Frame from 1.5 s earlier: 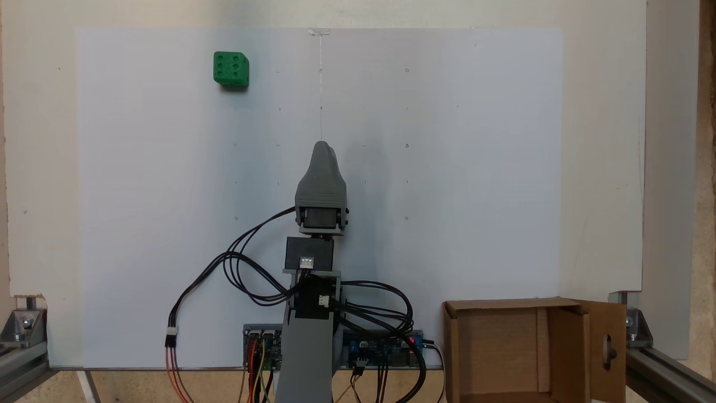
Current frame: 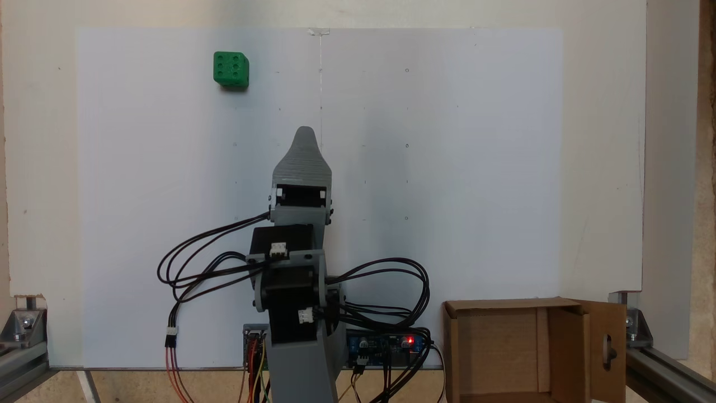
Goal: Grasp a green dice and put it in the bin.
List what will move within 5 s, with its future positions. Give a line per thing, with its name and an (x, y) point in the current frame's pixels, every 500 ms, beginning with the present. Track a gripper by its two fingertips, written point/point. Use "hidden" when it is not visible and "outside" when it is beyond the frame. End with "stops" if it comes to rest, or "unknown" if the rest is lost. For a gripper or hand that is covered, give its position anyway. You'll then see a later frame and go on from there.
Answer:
gripper: (303, 124)/(299, 169) (279, 128)/(276, 180) (209, 57)/(212, 114) (215, 41)/(212, 95) (225, 33)/(218, 84) (221, 31)/(215, 81) (215, 19)/(210, 70) (220, 21)/(214, 71) (228, 23)/(221, 71) (233, 28)/(224, 74) (238, 35)/(229, 78)

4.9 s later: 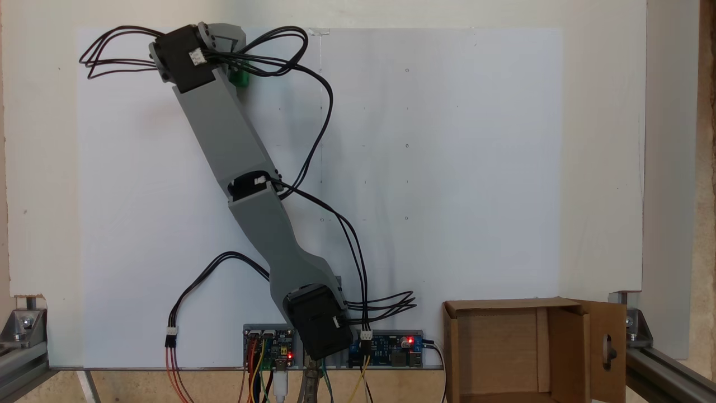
green dice: (232, 71) (232, 71) (232, 71) (232, 71) (232, 71) (232, 73) (221, 77) hidden hidden hidden (530, 270)
gripper: (237, 34)/(229, 78) (240, 38)/(231, 80) (239, 41)/(231, 80) (237, 50)/(231, 81) (239, 49)/(233, 80) (238, 58)/(234, 79) (235, 67)/(230, 88) (199, 50)/(196, 76) (277, 64)/(267, 89) (476, 130)/(453, 147) (565, 272)/(535, 278)

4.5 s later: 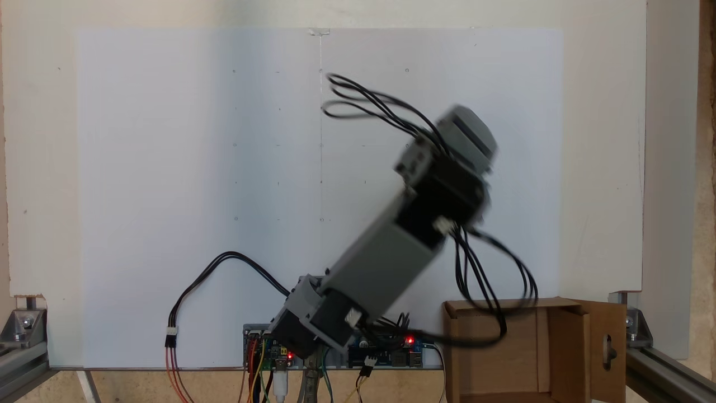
green dice: hidden (530, 270) (512, 345) (526, 369) (521, 374) (513, 375) stops
gripper: (476, 130)/(453, 147) (565, 272)/(535, 278) (538, 345)/(512, 348) (557, 376)/(531, 374) (560, 373)/(520, 371) (605, 345)/(545, 341) (517, 162)/(466, 192) (273, 53)/(278, 108) (292, 69)/(293, 107) (304, 105)/(304, 131) (300, 123)/(301, 130)

